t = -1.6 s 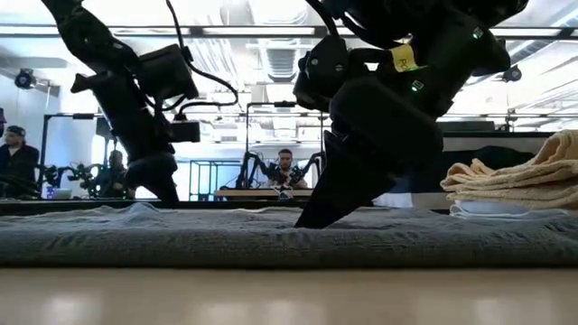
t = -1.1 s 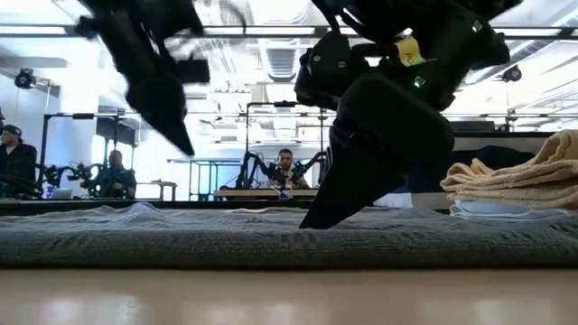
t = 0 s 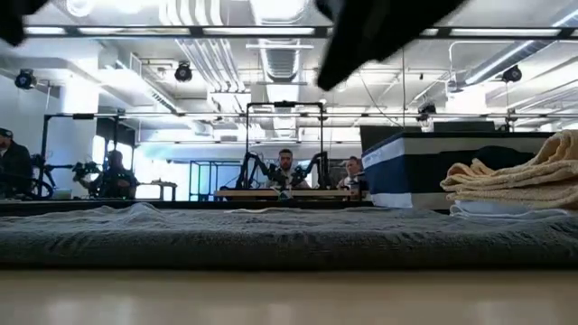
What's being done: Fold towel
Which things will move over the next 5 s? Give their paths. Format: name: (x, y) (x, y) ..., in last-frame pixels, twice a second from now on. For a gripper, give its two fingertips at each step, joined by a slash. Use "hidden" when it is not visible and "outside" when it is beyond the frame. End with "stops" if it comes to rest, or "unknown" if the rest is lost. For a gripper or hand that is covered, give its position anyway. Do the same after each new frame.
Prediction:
grey towel: (289, 237) (289, 237) (289, 237) (289, 210) (289, 176) (283, 155) (252, 185) (233, 207) (228, 215) (237, 219) (256, 222)
left gripper: outside outside outside outside outside outside (25, 141)/(33, 136) (25, 175)/(33, 171) (37, 173)/(31, 189) (34, 172)/(24, 193) (17, 192)/(18, 200)
right gripper: (317, 85)/(325, 91) (382, 141)/(413, 163) (448, 198)/(502, 234) (473, 162)/(517, 191) (489, 102)/(513, 120) (485, 69)/(494, 78) (406, 146)/(415, 149) (367, 194)/(375, 195) (349, 187)/(370, 196) (352, 185)/(377, 196) (368, 200)/(388, 206)

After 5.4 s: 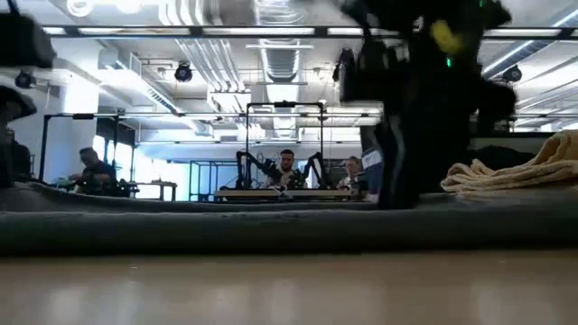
grey towel: (271, 225) (271, 226) (269, 227) (259, 227) (257, 227) (254, 225) (261, 216) (271, 206) (294, 190) (289, 190) (235, 188)
beige folded towel: (524, 175) (524, 175) (524, 175) (524, 175) (532, 185) (525, 192) (516, 192) (508, 191) stops
left gripper: (5, 208)/(14, 205) (6, 211)/(16, 207) (15, 199)/(25, 195) (52, 129)/(61, 124) (54, 178)/(63, 172) (61, 195)/(70, 190) (139, 206)/(149, 201) (233, 219)/(244, 215) (228, 139)/(238, 136) (135, 202)/(145, 197) (154, 221)/(163, 217)
right gripper: (381, 211)/(397, 214) (373, 212)/(388, 215) (374, 209)/(391, 214) (416, 189)/(440, 200) (397, 202)/(448, 216) (363, 208)/(418, 225) (367, 184)/(404, 198) (381, 153)/(396, 162) (408, 112)/(419, 117) (423, 108)/(433, 112) (296, 83)/(309, 90)

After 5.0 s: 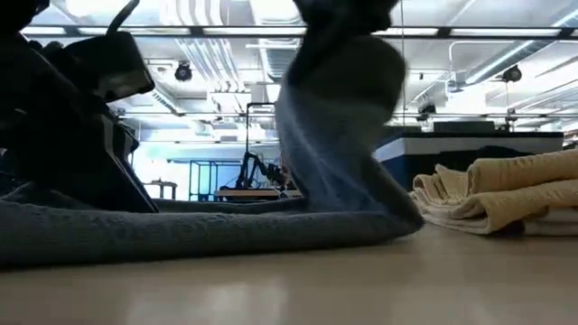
grey towel: (235, 188) (194, 181) (154, 174) (113, 167) (122, 167) (190, 185) (190, 181) (156, 160) (154, 166) (167, 173) (190, 175)
left gripper: (154, 221)/(163, 217) (122, 221)/(132, 217) (90, 221)/(101, 217) (59, 221)/(70, 217) (81, 223)/(92, 218) (273, 163)/(282, 158) (136, 179)/(145, 172) (123, 211)/(139, 202) (104, 190)/(119, 181) outside (117, 237)/(129, 230)
right gripper: (296, 83)/(309, 90) (244, 69)/(257, 79) (192, 55)/(205, 67) (140, 41)/(154, 56) (167, 48)/(181, 61) (284, 5)/(296, 16) (237, 0)/(248, 11) (124, 2)/(137, 15) (143, 11)/(156, 25) (176, 21)/(190, 37) (192, 23)/(205, 38)

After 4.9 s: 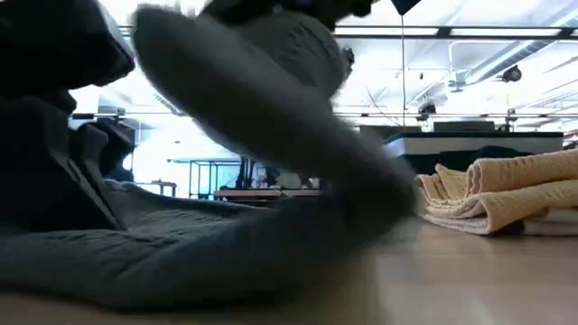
grey towel: (194, 176) (172, 173) (168, 173) (176, 176) (176, 176) (175, 184) (173, 193) (173, 201) (176, 207) (179, 213) (181, 217)
left gripper: (117, 237)/(129, 230) outside outside (11, 230)/(25, 224) outside outside outside outside outside outside outside
right gripper: (194, 23)/(208, 38) (181, 24)/(195, 39) (165, 28)/(198, 57) (147, 35)/(212, 86) (122, 10)/(212, 82) (126, 4)/(203, 84) (138, 3)/(191, 88) (158, 20)/(194, 97) (193, 63)/(219, 114) (228, 106)/(244, 131) (237, 141)/(248, 150)

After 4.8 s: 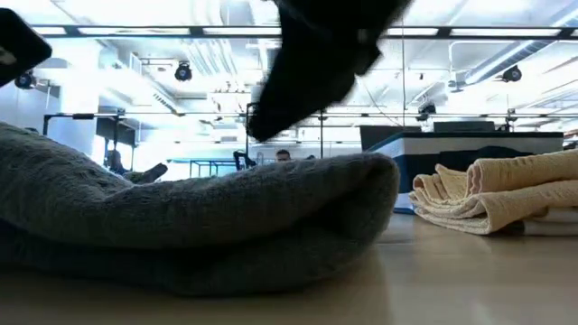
grey towel: (181, 217) (181, 217) (181, 217) (199, 218) (204, 217) (206, 217) (210, 203) (211, 197) (210, 201) (208, 205) (209, 200)
right gripper: (248, 132)/(259, 142) (221, 155)/(231, 163) (193, 179)/(203, 185) (195, 182)/(204, 188) (195, 183)/(204, 188) (205, 191)/(236, 197) (239, 179)/(266, 184) (248, 174)/(262, 179) (232, 185)/(248, 191) (215, 196)/(233, 203) (212, 168)/(228, 174)

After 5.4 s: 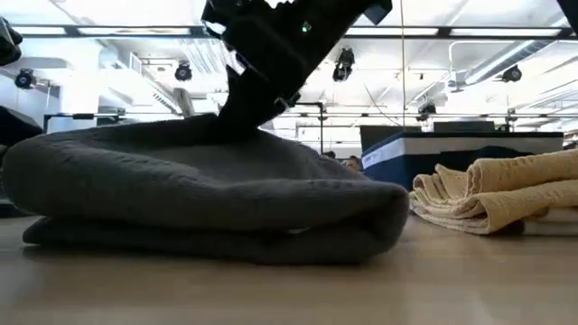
grey towel: (210, 194) (212, 196) (210, 211) (206, 215) (191, 219) (176, 222) (171, 221) (163, 220) stops
left gripper: (43, 217)/(54, 213) (48, 224)/(60, 218) (58, 178)/(69, 170) (95, 130)/(105, 126) (72, 202)/(85, 198) (107, 166)/(118, 161) (145, 136)/(155, 132) (116, 144)/(125, 139) (87, 184)/(97, 179) (77, 210)/(92, 206) (77, 217)/(92, 212)
right gripper: (212, 137)/(226, 142) (218, 144)/(231, 148) (226, 145)/(238, 149) (215, 110)/(231, 122) (222, 171)/(248, 185) (217, 147)/(237, 158) (224, 94)/(240, 110) (268, 79)/(283, 103) (303, 188)/(348, 219) (258, 194)/(308, 218) (246, 199)/(275, 217)

